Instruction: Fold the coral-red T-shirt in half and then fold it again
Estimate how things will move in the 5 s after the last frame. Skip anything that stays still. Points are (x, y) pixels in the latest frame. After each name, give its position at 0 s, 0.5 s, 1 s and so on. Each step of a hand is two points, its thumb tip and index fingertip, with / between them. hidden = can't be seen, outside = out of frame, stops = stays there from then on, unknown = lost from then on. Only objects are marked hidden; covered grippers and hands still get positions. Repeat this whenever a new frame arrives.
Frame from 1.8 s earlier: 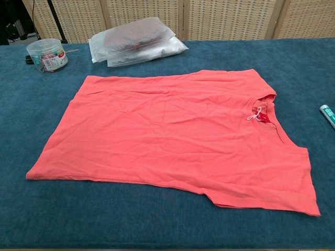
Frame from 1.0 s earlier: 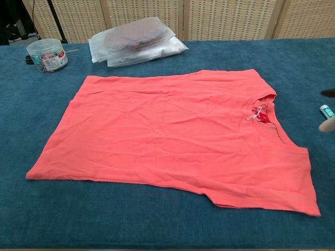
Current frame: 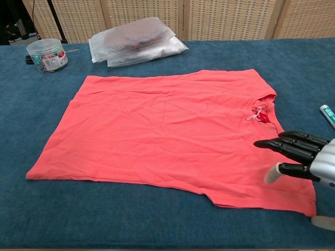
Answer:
left robot hand: outside outside outside outside outside (10, 180)/(28, 148) (29, 183)/(45, 153) (37, 183)/(53, 155) (36, 183)/(50, 156) (38, 168)/(48, 159) (40, 157)/(47, 160)
right robot hand: (312, 220)/(267, 182) (304, 218)/(263, 181) (288, 189)/(273, 185) (285, 188)/(280, 185) (286, 188)/(281, 185) (287, 186)/(282, 183) (287, 182)/(282, 180) (287, 179)/(283, 178) (288, 178)/(283, 176) stops

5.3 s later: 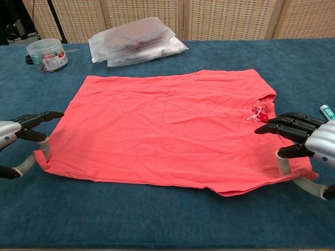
coral-red T-shirt: (180, 135) (177, 144) (171, 171) (168, 186) (172, 171) (180, 141) (177, 131) (177, 124) (174, 127) stops
left robot hand: (40, 156)/(47, 159) (20, 157)/(28, 163) (1, 181)/(5, 187) (0, 204)/(0, 207) (6, 162)/(9, 166) (26, 109)/(35, 115) (49, 100)/(56, 103) (59, 102)/(65, 103) (64, 105)/(69, 103) (60, 103)/(72, 83) (51, 99)/(64, 75)
right robot hand: (291, 178)/(285, 175) (302, 195)/(295, 192) (333, 245)/(323, 241) (334, 250)/(334, 250) (325, 209)/(321, 205) (294, 111)/(286, 104) (271, 82)/(266, 74) (264, 81)/(260, 73) (264, 92)/(251, 77) (273, 93)/(252, 46) (283, 84)/(262, 29)

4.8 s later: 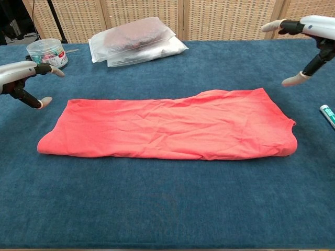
coral-red T-shirt: (173, 127) (173, 127) (173, 127) (173, 127) (173, 127) (173, 127) (168, 125) (119, 120) (75, 117) (72, 117) (82, 113)
left robot hand: (51, 98)/(63, 76) (49, 101)/(64, 74) (60, 106)/(73, 88) (69, 110)/(80, 97) (73, 111)/(78, 101) (74, 111)/(76, 103) (67, 109)/(69, 102) (23, 104)/(25, 96) outside (0, 90)/(0, 84) (32, 68)/(36, 60)

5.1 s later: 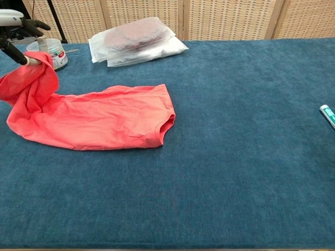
coral-red T-shirt: (84, 112) (96, 111) (106, 111) (114, 114) (117, 118) (117, 118) (117, 118) (119, 119) (119, 118) (118, 115) (119, 115)
left robot hand: (40, 62)/(44, 54) (86, 66)/(91, 57) (119, 70)/(123, 62) (142, 80)/(147, 69) (158, 89)/(164, 74) (141, 79)/(149, 37) (96, 107)/(111, 68) (105, 104)/(119, 71) (111, 100)/(118, 85) (113, 85)/(116, 74) (127, 93)/(132, 80)

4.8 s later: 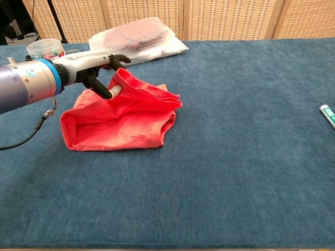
coral-red T-shirt: (119, 115) (120, 116) (121, 118) (122, 119) (122, 119) (122, 119) (122, 119) (118, 119) (115, 119) stops
left robot hand: (120, 87)/(125, 75) (138, 101)/(142, 88) (152, 114)/(157, 101) (156, 125)/(163, 105) (143, 130)/(159, 83) (108, 114)/(126, 70) (93, 120)/(110, 78) (81, 129)/(94, 91) (73, 133)/(85, 97) (67, 122)/(79, 85) (60, 108)/(71, 67)

